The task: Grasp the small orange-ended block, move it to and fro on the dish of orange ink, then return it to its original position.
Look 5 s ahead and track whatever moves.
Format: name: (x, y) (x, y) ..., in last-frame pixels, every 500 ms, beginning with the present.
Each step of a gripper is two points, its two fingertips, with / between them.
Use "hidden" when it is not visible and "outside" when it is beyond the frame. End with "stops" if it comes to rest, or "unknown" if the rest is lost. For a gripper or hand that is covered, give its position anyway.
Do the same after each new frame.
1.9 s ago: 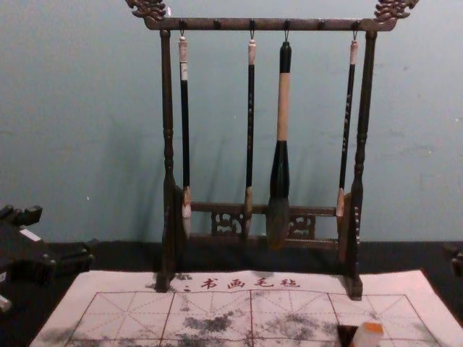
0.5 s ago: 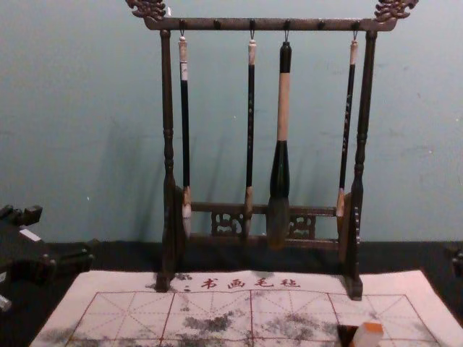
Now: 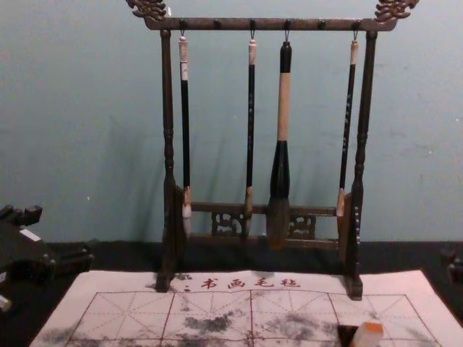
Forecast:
small orange-ended block: (364, 344) (364, 344) (364, 344) (364, 344) (364, 344) (364, 344) (364, 344) (365, 341) (367, 337) (366, 316) (362, 295)
robot's right gripper: (443, 252)/outside (419, 304)/(456, 253) (395, 345)/(416, 280) outside/(386, 283) outside/(361, 289) outside/(356, 290) outside/(355, 295) (353, 336)/(354, 309) (356, 328)/(357, 317) (356, 305)/(357, 295) (364, 277)/(364, 267)

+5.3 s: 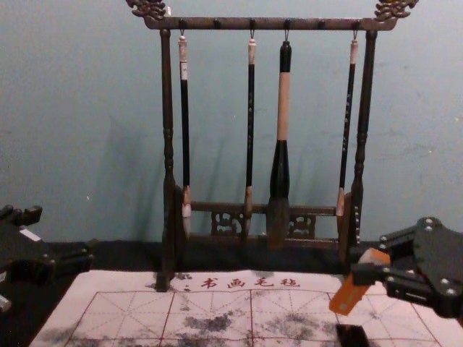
small orange-ended block: (359, 281) (340, 265) (330, 264) (308, 280) (283, 301) (268, 320) (268, 335) (267, 338) (265, 339) (263, 339) (270, 341)
robot's right gripper: (355, 267)/(354, 257) (335, 250)/(335, 240) (325, 249)/(325, 239) (302, 244)/(302, 235) (270, 276)/(270, 265) (259, 309)/(257, 298) (258, 328)/(255, 316) (258, 337)/(254, 326) (251, 344)/(248, 333) (247, 338)/(244, 327) (259, 337)/(256, 326)

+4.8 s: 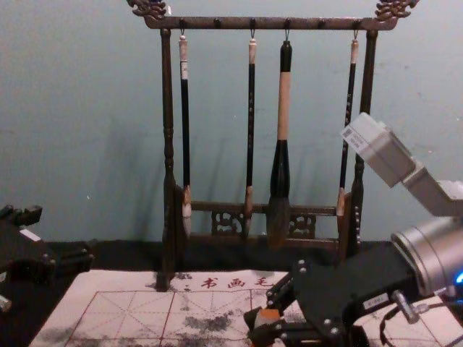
small orange-ended block: (262, 339) (281, 343) (289, 346) (271, 346) (252, 346) (247, 344) (261, 344) (281, 346) (278, 346) (265, 346) (248, 346)
robot's right gripper: (252, 334)/(249, 323) (271, 343)/(267, 332) outside/(275, 343) outside outside (231, 343)/(228, 332) (255, 341)/(252, 330) outside/(266, 339) outside outside outside

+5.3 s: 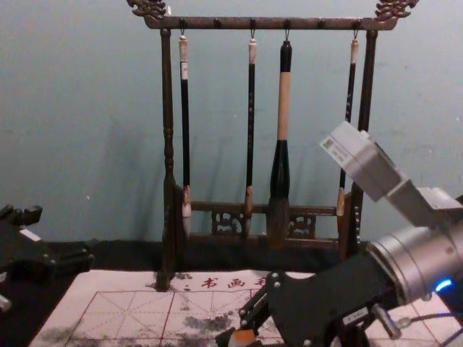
small orange-ended block: (238, 346) (248, 345) (267, 345) (281, 346) (285, 346) hidden (249, 346) (249, 346) (249, 346) (256, 342) (261, 330)
robot's right gripper: outside/(221, 345) (237, 345)/(233, 334) (256, 343)/(252, 331) outside/(266, 345) outside outside outside outside outside/(232, 341) outside/(246, 337) (250, 325)/(247, 314)

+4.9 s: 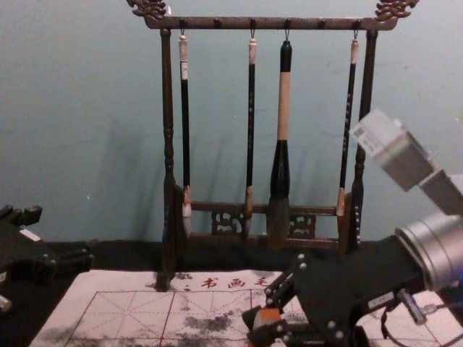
small orange-ended block: (262, 339) (291, 305) (344, 276) (379, 307) (377, 310) (369, 314) (361, 322) (359, 333) (359, 338) (362, 343) (365, 346)
robot's right gripper: (250, 333)/(247, 321) (262, 280)/(260, 269) (337, 262)/(333, 251) (375, 293)/(372, 282) (369, 298)/(366, 288) (355, 294)/(353, 284) (351, 310)/(349, 300) (346, 325)/(344, 315) (346, 329)/(342, 312) (347, 346)/(338, 298) (346, 340)/(335, 274)

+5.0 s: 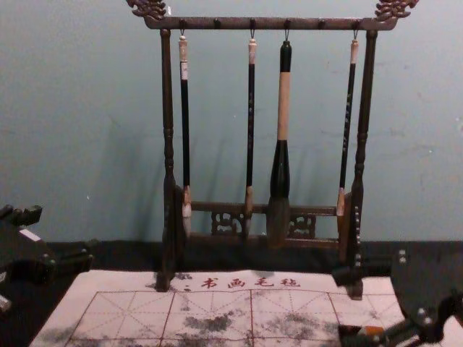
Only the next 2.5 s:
robot's right gripper: (346, 340)/(335, 274) (352, 238)/(379, 198) (374, 267)/(418, 242) (376, 280)/(422, 255) stops

